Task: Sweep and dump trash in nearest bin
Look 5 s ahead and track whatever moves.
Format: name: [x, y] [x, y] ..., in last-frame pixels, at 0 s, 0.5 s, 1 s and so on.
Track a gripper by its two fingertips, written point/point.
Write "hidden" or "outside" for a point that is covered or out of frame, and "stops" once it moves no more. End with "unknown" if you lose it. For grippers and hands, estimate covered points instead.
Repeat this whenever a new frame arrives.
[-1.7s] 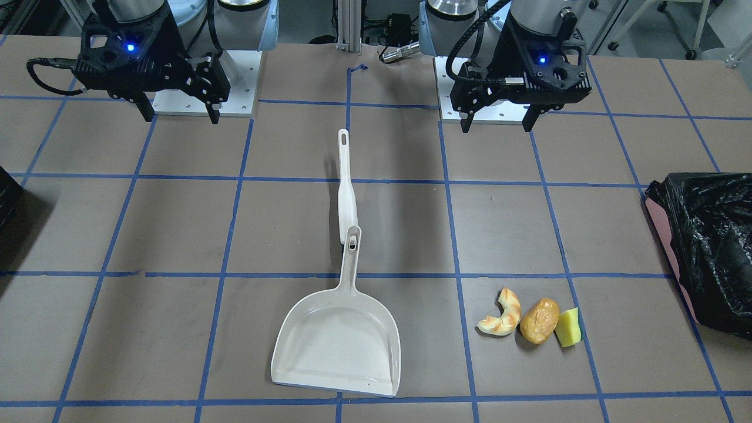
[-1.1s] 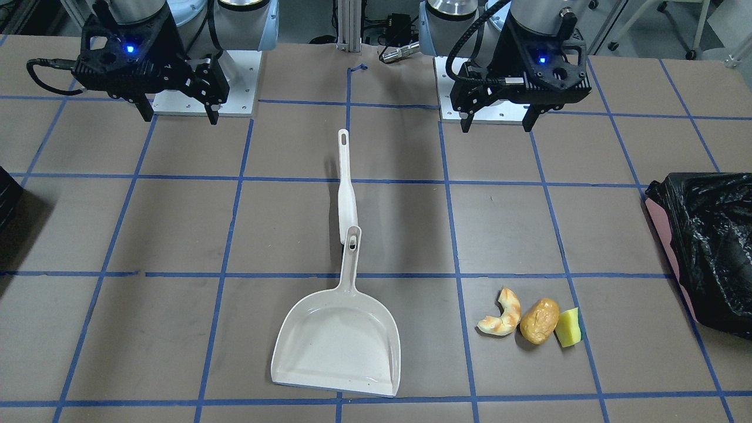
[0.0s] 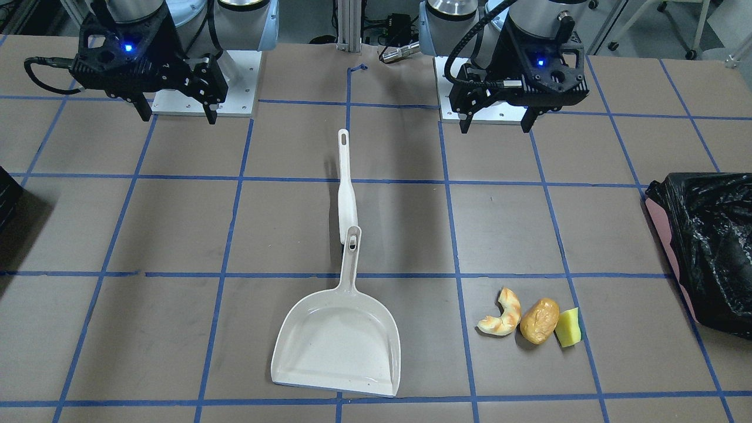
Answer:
white dustpan: [338, 329] [338, 329] [338, 329] [338, 329] [338, 329] [338, 329] [338, 329] [338, 329] [338, 330] [338, 330] [365, 338]
robot's left gripper: [520, 131]/[464, 132] [520, 134]/[465, 134] [517, 141]/[463, 141] [520, 201]/[465, 202] [497, 273]/[444, 274] [429, 299]/[379, 295] [381, 289]/[335, 281] [370, 281]/[326, 273] [369, 276]/[331, 269] [362, 275]/[336, 271] [364, 277]/[348, 273]
robot's right gripper: [211, 122]/[150, 118] [217, 127]/[158, 124] [267, 136]/[212, 136] [315, 146]/[268, 146] [348, 151]/[306, 152] [362, 153]/[324, 155] [363, 153]/[325, 156] [365, 150]/[330, 154] [357, 153]/[339, 155] [355, 154]/[344, 155] [349, 152]/[338, 153]

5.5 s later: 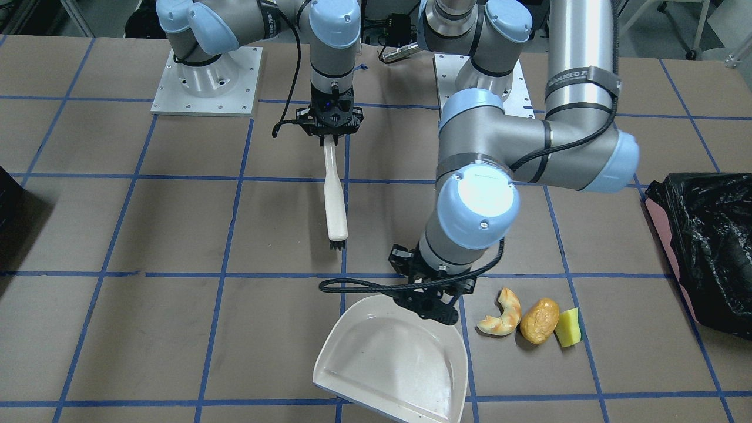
white hand brush: [334, 187] [321, 209] [335, 234] [360, 257] [374, 269] [409, 268] [442, 266] [463, 263] [480, 272] [502, 284] [525, 289]
white dustpan: [396, 347] [483, 334] [564, 316] [631, 299] [659, 298] [653, 303] [648, 308] [643, 313] [634, 317] stops
curved croissant piece: [502, 315] hidden hidden [502, 315] [502, 315] [502, 315] [502, 315] [502, 315] [502, 315] [519, 320] [540, 323]
brown potato: [539, 321] hidden hidden [539, 321] [539, 321] [539, 321] [539, 321] [539, 321] [539, 321] [554, 322] [571, 327]
yellow sponge piece: [569, 327] hidden hidden [569, 327] [569, 327] [569, 327] [569, 327] [569, 327] [569, 327] [583, 327] [600, 330]
robot's left gripper: [429, 288]/[412, 281] [518, 276]/[502, 266] [617, 267]/[602, 253] [697, 274]/[686, 258] [731, 292]/[723, 276] [717, 301]/[712, 284] [713, 310]/[708, 294] [708, 315]/[703, 299] [696, 320]/[690, 304] stops
robot's right gripper: [333, 145]/[322, 146] [318, 158]/[305, 158] [337, 183]/[324, 183] [368, 201]/[355, 200] [401, 218]/[389, 214] [441, 227]/[429, 222] [466, 223]/[455, 218] [487, 221]/[476, 216] [498, 229]/[487, 225] [513, 243]/[501, 240] [530, 247]/[518, 246]

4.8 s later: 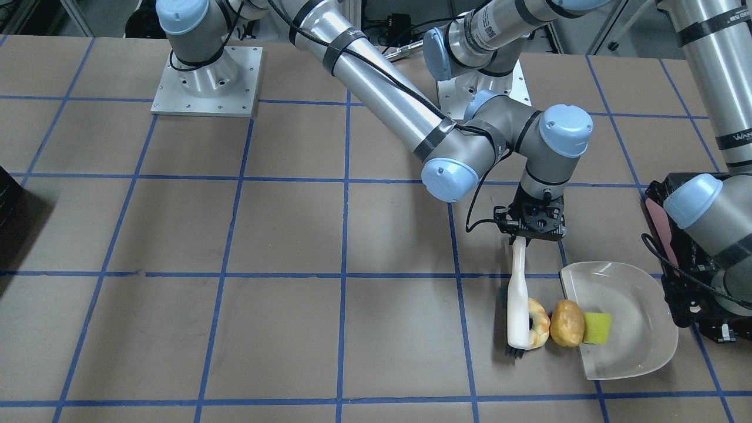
white hand brush: [518, 291] [538, 285] [557, 279] [569, 265] [582, 251] [558, 263] [528, 280] [513, 299] [523, 322] [530, 338] [534, 344]
curved croissant piece: [535, 324] [552, 321] [569, 317] [591, 316] [614, 314] stops
brown potato: [568, 323] [578, 334] [587, 345] [585, 352] [582, 360] [578, 359] [574, 356] stops
yellow sponge piece: [597, 328] [607, 333] [617, 339] [625, 344] [633, 348] stops
robot's right gripper: [523, 247]/[511, 245] [541, 245]/[529, 244] [556, 236]/[543, 235] [573, 223]/[560, 223] [584, 207]/[571, 207] [571, 198]/[558, 198] [539, 223]/[526, 220] [531, 254]/[518, 249] [538, 273]/[525, 269] [546, 283]/[532, 281] [542, 287]/[529, 285]

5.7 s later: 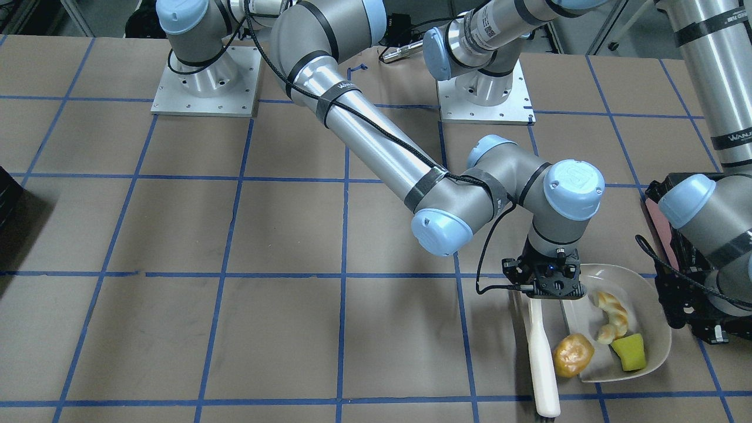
white hand brush: [539, 351] [554, 330] [569, 310] [572, 294] [535, 294] [498, 294] [426, 282] [372, 255] [333, 223] [329, 211] [337, 207]
white dustpan: [623, 322] [623, 322] [623, 322] [622, 322] [621, 324] [620, 326] [646, 302] [688, 256] [735, 205] [749, 173] [751, 157]
curved croissant piece: [610, 316] [611, 314] [612, 311] [613, 310] [610, 311] [608, 313] [634, 286] hidden hidden hidden hidden
brown potato: [572, 355] [586, 353] [600, 351] [610, 349] [605, 351] [599, 352] [637, 327] hidden hidden hidden hidden
yellow sponge piece: [629, 351] [632, 351] [635, 350] [637, 351] [636, 353] [635, 355] [669, 329] hidden hidden hidden hidden
robot's left gripper: [683, 322]/[677, 306] [683, 322]/[678, 306] [683, 322]/[678, 306] [684, 322]/[678, 306] [684, 322]/[678, 306] [680, 325]/[674, 309] [698, 305]/[690, 289] outside outside outside outside
robot's right gripper: [537, 293]/[524, 293] [544, 287]/[531, 287] [555, 262]/[542, 263] [567, 242]/[554, 243] [545, 239]/[532, 239] [502, 228]/[489, 228] [434, 211]/[419, 210] [358, 184]/[343, 183] [332, 161]/[318, 161] [337, 162]/[324, 162] [348, 162]/[336, 162]

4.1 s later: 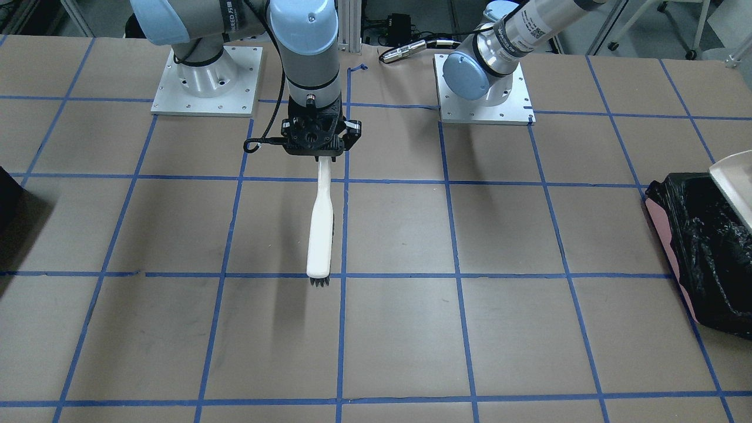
white hand brush: [322, 214] [332, 210] [338, 205] [341, 199] [343, 198] [344, 197] [345, 196] [345, 194] stops
white dustpan: [747, 190] [750, 167] hidden hidden hidden hidden hidden [738, 291] [693, 325] [620, 352] [519, 356]
brown potato: hidden hidden hidden [711, 237] [702, 230] [696, 226] [696, 226] [696, 226] [696, 226] [696, 226] hidden
robot's left gripper: outside outside outside outside outside outside outside outside [743, 296]/[723, 282] [648, 296]/[629, 287] [533, 297]/[516, 291]
robot's right gripper: [333, 160]/[319, 159] [339, 164]/[327, 163] [348, 161]/[336, 161] [348, 159]/[337, 159] [350, 157]/[339, 157] [350, 155]/[339, 155] [351, 153]/[339, 153] [350, 153]/[339, 154] [350, 154]/[338, 154] [354, 153]/[337, 154] [356, 155]/[333, 156]

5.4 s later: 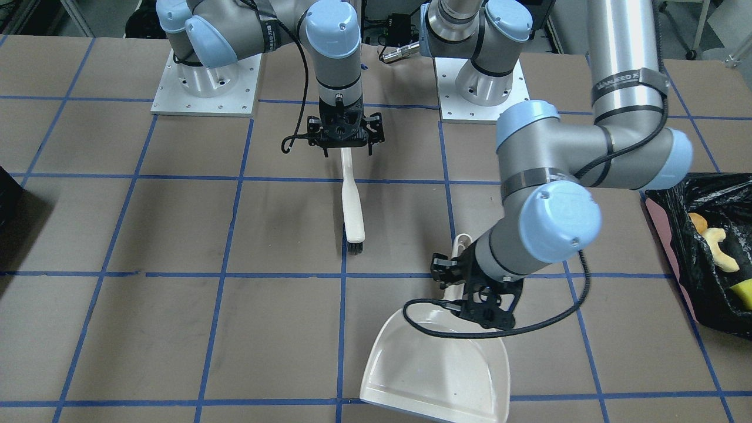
white dustpan: [439, 352] [397, 348] [355, 343] [343, 341] stops
robot's left gripper: [461, 290]/[444, 285] [391, 278]/[376, 273] [367, 282]/[352, 279] [360, 285]/[344, 283] [357, 284]/[340, 282] [367, 271]/[321, 265] [397, 181]/[348, 173] [426, 124]/[377, 118] [461, 119]/[411, 114] [482, 140]/[427, 132] [491, 142]/[435, 134]
robot's right gripper: [366, 155]/[329, 156] [350, 148]/[305, 151] [306, 145]/[258, 151] [269, 146]/[218, 154] [203, 136]/[144, 144] [190, 132]/[130, 131] [205, 129]/[145, 128] [209, 123]/[150, 123] [213, 119]/[154, 120] stops

